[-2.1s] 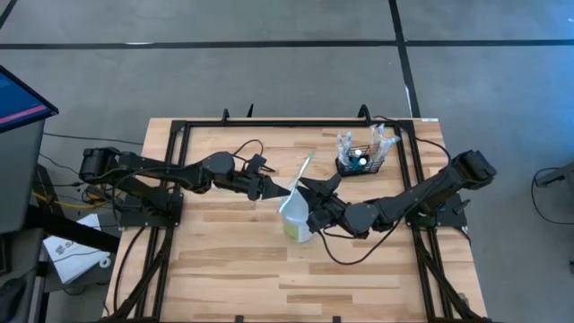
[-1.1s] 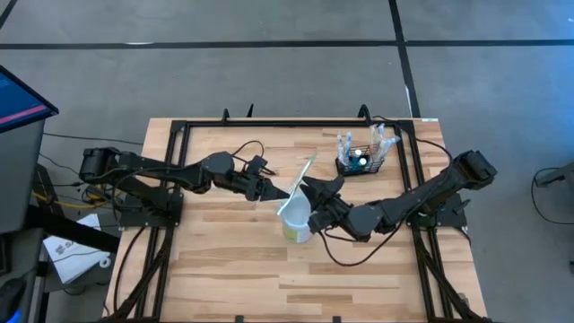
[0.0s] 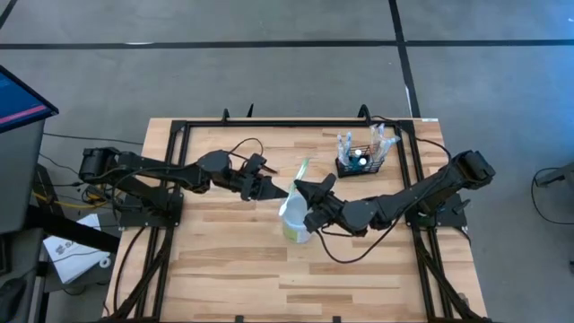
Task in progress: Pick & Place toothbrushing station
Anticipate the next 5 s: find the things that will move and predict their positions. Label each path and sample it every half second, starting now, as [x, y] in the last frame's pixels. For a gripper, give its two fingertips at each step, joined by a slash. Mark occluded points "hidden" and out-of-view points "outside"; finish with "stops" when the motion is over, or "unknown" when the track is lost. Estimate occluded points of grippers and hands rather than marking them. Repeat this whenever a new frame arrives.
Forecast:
green wrapped toothbrush: [293, 187] [296, 185] [300, 185] [320, 175] [343, 164] [348, 167] [347, 173] [334, 187] [324, 184] [341, 167] [350, 157]
robot's left gripper: [288, 196]/[288, 196] [288, 193]/[288, 193] [288, 190]/[287, 191] [279, 182]/[277, 184] [273, 190]/[271, 192] [273, 192]/[271, 195] [273, 193]/[271, 196] [273, 196]/[270, 198] [272, 199]/[270, 202] stops
robot's right gripper: [295, 182]/[295, 181] [297, 180]/[297, 180] [302, 182]/[302, 182] [319, 174]/[319, 174] [346, 161]/[346, 161] [354, 162]/[354, 162] [349, 174]/[349, 174] [335, 190]/[335, 190] [321, 188]/[321, 188] [344, 169]/[344, 169] [353, 158]/[353, 158]

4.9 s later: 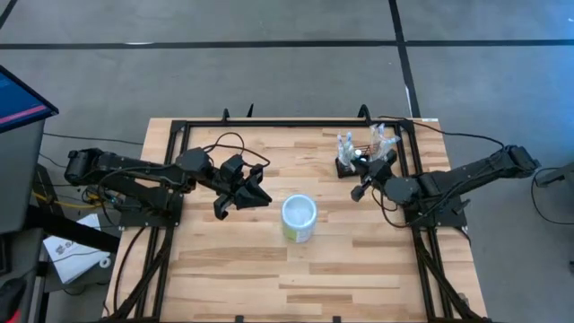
green wrapped toothbrush: [351, 159] [349, 152] [351, 146] [358, 144] [357, 144] [352, 145] [346, 148] stops
robot's right gripper: [352, 160]/[352, 160] [351, 152]/[351, 152] [354, 144]/[354, 144] [360, 142]/[360, 142] [360, 142]/[360, 142] [352, 144]/[352, 144] [347, 146]/[347, 146] [345, 150]/[345, 150] [344, 153]/[344, 152] [342, 155]/[344, 153] [347, 150]/[349, 148]

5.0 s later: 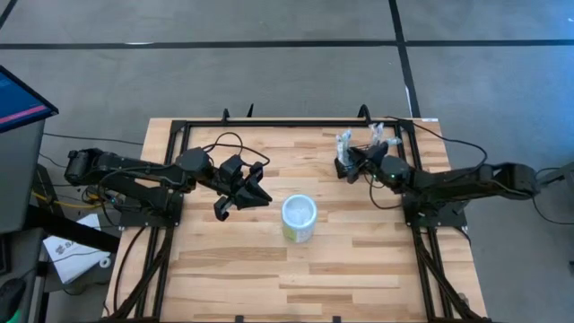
robot's left gripper: [272, 200]/[269, 203] [272, 199]/[270, 202] [272, 200]/[270, 203] [272, 200]/[270, 203] [272, 200]/[270, 203] [273, 197]/[270, 200] [243, 187]/[242, 190] [234, 200]/[233, 203] stops
robot's right gripper: [347, 150]/[349, 148] [351, 147]/[353, 145] [351, 147]/[353, 145] [354, 152]/[356, 149] [353, 158]/[354, 155] [350, 173]/[351, 170] [356, 197]/[357, 194] [363, 202]/[364, 199] [370, 213]/[370, 210] [374, 206]/[375, 202] [377, 224]/[376, 220]

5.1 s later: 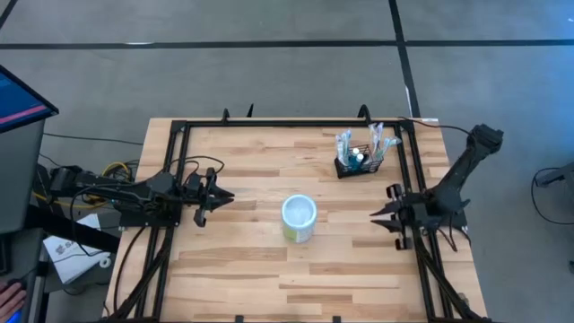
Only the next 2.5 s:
robot's right gripper: [373, 221]/[372, 217] [364, 209]/[363, 205] [364, 194]/[363, 190] stops

